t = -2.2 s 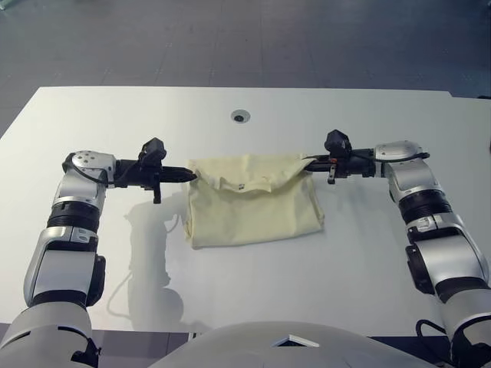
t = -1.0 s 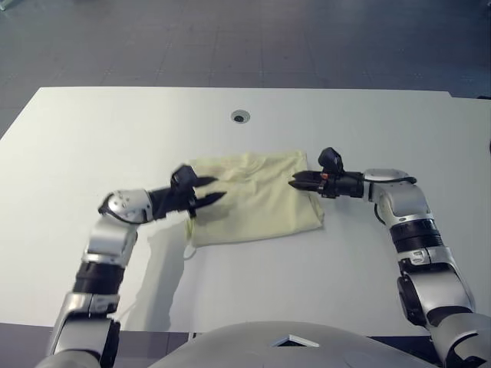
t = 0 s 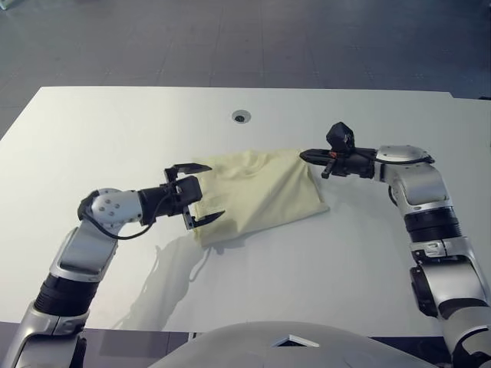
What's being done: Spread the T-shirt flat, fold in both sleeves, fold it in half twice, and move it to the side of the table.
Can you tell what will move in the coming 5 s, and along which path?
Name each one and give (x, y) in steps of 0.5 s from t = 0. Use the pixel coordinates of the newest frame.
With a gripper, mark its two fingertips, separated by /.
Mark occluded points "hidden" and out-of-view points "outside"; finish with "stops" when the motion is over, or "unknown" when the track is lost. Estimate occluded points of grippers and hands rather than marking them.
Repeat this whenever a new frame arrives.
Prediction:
pale yellow T-shirt: (255, 194) (255, 194) (255, 194) (258, 196) (262, 199) (263, 195) (266, 188) (274, 191) (285, 197) stops
left gripper: (213, 169)/(226, 211) (214, 174)/(228, 215) (203, 154)/(222, 191) (201, 155)/(219, 189) (213, 154)/(228, 192) (221, 158)/(233, 202) (203, 169)/(215, 207) (209, 150)/(220, 186) (220, 124)/(231, 159) (227, 137)/(240, 171) (232, 145)/(246, 181)
right gripper: (299, 154)/(300, 156) (318, 159)/(309, 173) (323, 169)/(308, 193) (335, 173)/(314, 204) (336, 165)/(313, 196) (328, 141)/(309, 174) (328, 142)/(315, 178) (307, 165)/(302, 205) (282, 193)/(282, 237) (302, 170)/(296, 214) (316, 154)/(306, 198)

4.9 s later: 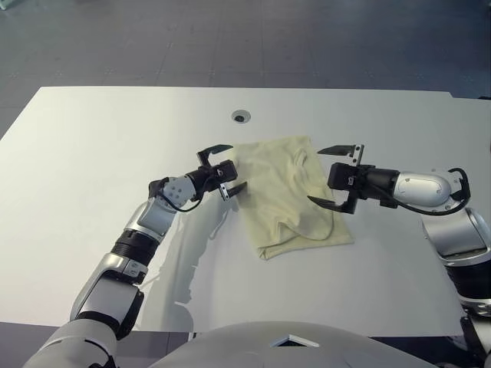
pale yellow T-shirt: (285, 197) (275, 191) (265, 186) (263, 185) (263, 185) (264, 186) (264, 186) (264, 186) (265, 186) stops
left gripper: (233, 146)/(247, 182) (228, 141)/(242, 178) (223, 135)/(238, 174) (224, 149)/(236, 186) (222, 153)/(235, 188) (224, 156)/(236, 192) (224, 156)/(236, 192) (225, 156)/(237, 192) (226, 156)/(237, 192) (231, 161)/(238, 199) (217, 159)/(229, 202)
right gripper: (317, 152)/(307, 195) (310, 165)/(302, 208) (304, 178)/(296, 220) (288, 201)/(283, 227) (287, 215)/(284, 225) (288, 218)/(289, 221) (285, 217)/(282, 228) (293, 221)/(292, 228) (301, 225)/(301, 228) (307, 220)/(306, 229) (327, 199)/(322, 227)

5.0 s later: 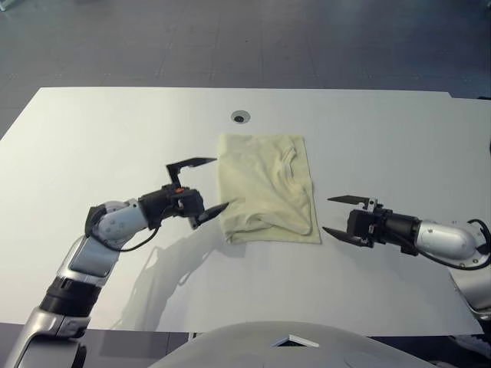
pale yellow T-shirt: (267, 189) (267, 189) (267, 189) (267, 191) (267, 191) (272, 203) (269, 235) (270, 231) (267, 223) (269, 219) (269, 219)
left gripper: (217, 159)/(229, 202) (216, 205)/(217, 236) (234, 195)/(232, 233) (239, 218)/(237, 237) (239, 229)/(238, 233) (232, 232)/(228, 238) (218, 268)/(213, 277) (214, 216)/(214, 223) (216, 188)/(219, 196) (215, 163)/(220, 176) (188, 121)/(207, 142)
right gripper: (327, 199)/(322, 227) (322, 200)/(318, 240) (304, 194)/(306, 238) (297, 206)/(302, 236) (295, 221)/(302, 232) (303, 248)/(302, 255) (321, 263)/(317, 275) (309, 204)/(304, 214) (300, 187)/(295, 196) (296, 170)/(292, 181) (275, 172)/(270, 185)

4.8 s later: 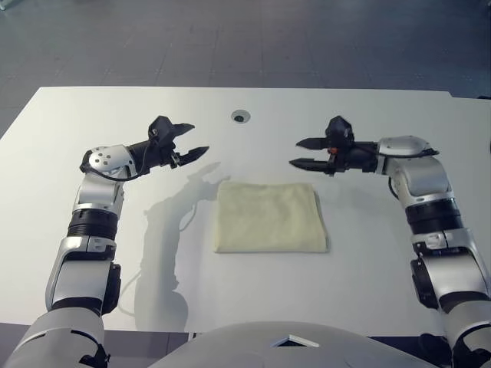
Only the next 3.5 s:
pale yellow T-shirt: (269, 219) (269, 219) (343, 170) (373, 175) (402, 179) (414, 181) stops
left gripper: (195, 126)/(209, 146) (179, 115)/(203, 136) (171, 116)/(205, 144) (174, 122)/(207, 150) (176, 127)/(209, 156) (174, 128)/(206, 151) (168, 124)/(200, 140) (163, 121)/(194, 129)
right gripper: (295, 144)/(288, 162) (245, 213)/(242, 221) (313, 151)/(316, 156) (351, 148)/(352, 154) (388, 146)/(387, 152) (388, 144)/(382, 150) (363, 143)/(349, 149) (338, 141)/(316, 148)

